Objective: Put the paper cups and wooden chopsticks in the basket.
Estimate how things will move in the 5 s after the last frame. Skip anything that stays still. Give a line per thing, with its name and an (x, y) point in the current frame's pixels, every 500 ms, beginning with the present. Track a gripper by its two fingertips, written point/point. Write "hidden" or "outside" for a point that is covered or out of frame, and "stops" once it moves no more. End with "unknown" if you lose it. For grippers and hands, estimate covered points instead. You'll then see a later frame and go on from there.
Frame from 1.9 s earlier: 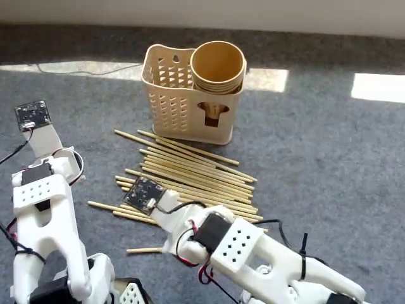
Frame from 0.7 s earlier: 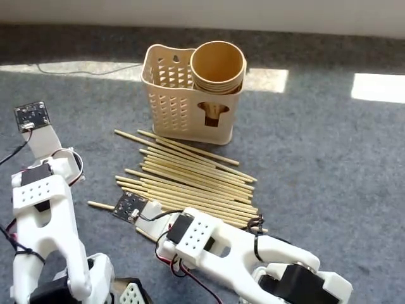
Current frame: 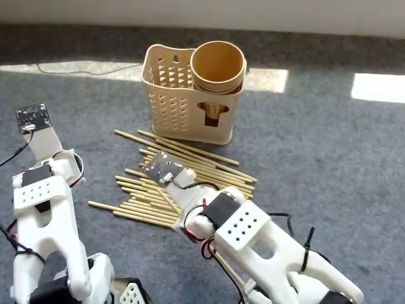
wooden chopstick: (202, 238) (191, 187) (175, 132) (173, 81) (170, 42) (177, 73) (183, 83) stops
left gripper: (66, 173)/(73, 172) (66, 173)/(73, 172) (66, 173)/(73, 172) (66, 174)/(74, 173) (66, 175)/(74, 174) (66, 175)/(74, 174) (66, 175)/(74, 174) (66, 175)/(74, 174) (66, 175)/(74, 174) (69, 174)/(77, 173) (91, 167)/(99, 168)
right gripper: (184, 222)/(188, 219) (180, 175)/(186, 172) (166, 113)/(175, 110) (165, 57)/(174, 55) (164, 15)/(172, 14) (166, 43)/(182, 35) (174, 63)/(182, 60) (199, 112)/(204, 109) (236, 134)/(240, 132) (269, 142)/(273, 141) (293, 149)/(296, 149)

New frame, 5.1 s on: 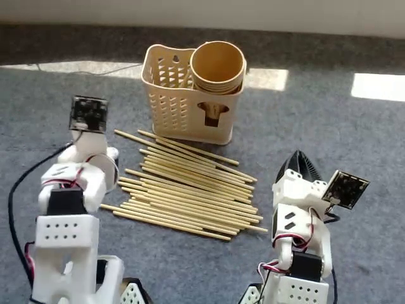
wooden chopstick: (172, 225) (172, 225) (172, 225) (173, 224) (174, 224) (174, 225) (171, 218) (163, 204) (147, 180) (146, 124) (139, 56)
left gripper: (96, 166)/(104, 167) (143, 183)/(150, 188) (169, 209)/(175, 221) (183, 220)/(188, 235) (189, 220)/(192, 232) (192, 222)/(193, 226) (187, 211)/(189, 216) (179, 191)/(183, 195) (163, 158)/(167, 162) (154, 99)/(160, 101) (137, 27)/(144, 28)
right gripper: (297, 151)/(301, 151) (297, 151)/(301, 151) (306, 152)/(310, 153) (316, 155)/(320, 155) (321, 156)/(325, 156) (321, 156)/(325, 156) (321, 156)/(325, 156) (317, 155)/(321, 155) stops

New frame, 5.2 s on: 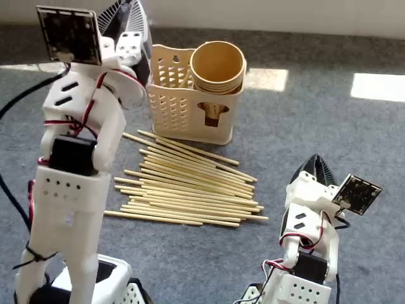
wooden chopstick: (132, 30) (149, 41) (159, 73) (172, 79) (183, 83) stops
left gripper: (126, 0)/(134, 0) (142, 13)/(148, 13) (149, 43)/(164, 42) (142, 64)/(157, 66) (138, 89)/(153, 94) (145, 131)/(157, 137) (152, 172)/(161, 181) (157, 206)/(165, 217) (158, 209)/(166, 221) (159, 210)/(166, 222) (162, 206)/(168, 216)

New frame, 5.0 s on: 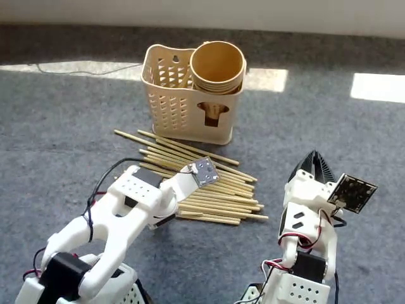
wooden chopstick: (144, 210) (138, 226) (135, 216) (126, 194) (123, 146) (127, 84) (126, 22) (153, 22) (160, 41) (160, 70) (159, 76)
wooden chopstick: (209, 209) (199, 207) (198, 206) (198, 207) (195, 215) (191, 226) stops
left gripper: (162, 206)/(168, 216) (164, 212)/(167, 216) (160, 198)/(164, 202) (146, 172)/(150, 175) (135, 120)/(140, 123) (129, 57)/(136, 58) (121, 0)/(130, 0) (147, 0)/(154, 0) (155, 20)/(162, 21) (149, 42)/(166, 43) (137, 69)/(156, 71)

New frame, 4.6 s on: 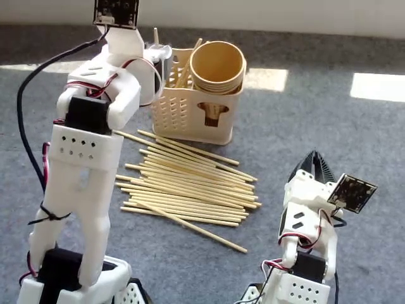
wooden chopstick: (191, 226) (191, 226) (191, 226) (191, 226) (191, 226) (191, 226) (191, 226) (191, 223) (184, 217) (174, 208) (164, 184)
left gripper: (148, 47)/(166, 47) (134, 74)/(154, 77) (163, 136)/(178, 145) (179, 188)/(188, 202) (184, 213)/(190, 228) (186, 218)/(191, 234) (188, 219)/(193, 235) (194, 221)/(196, 230) (192, 213)/(194, 219) (187, 199)/(190, 204) (178, 169)/(182, 173)

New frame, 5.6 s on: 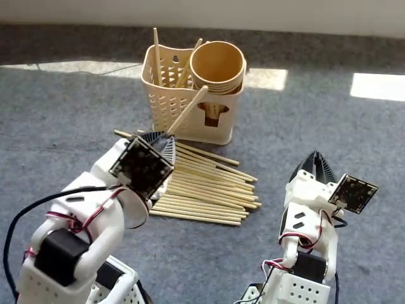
wooden chopstick: (159, 76) (159, 76) (159, 76) (159, 76) (166, 77) (178, 79) (182, 81) stops
wooden chopstick: (151, 156) (147, 102) (142, 47) (151, 38) (160, 56) (175, 79) (180, 81) stops
left gripper: (166, 132)/(172, 136) (146, 76)/(153, 77) (127, 20)/(134, 18) (142, 11)/(149, 11) (140, 21)/(150, 21) (118, 41)/(133, 41) (82, 80)/(96, 79) (78, 136)/(90, 135) (70, 165)/(81, 162) (61, 173)/(72, 170) (57, 174)/(68, 170)
right gripper: (315, 151)/(318, 151) (314, 151)/(317, 151) (313, 151)/(316, 151) (313, 151)/(316, 151) (313, 151)/(316, 151) (313, 151)/(316, 151) (312, 151)/(316, 151) (309, 151)/(314, 151) (284, 159)/(288, 158) (243, 175)/(248, 173) (209, 196)/(213, 193)

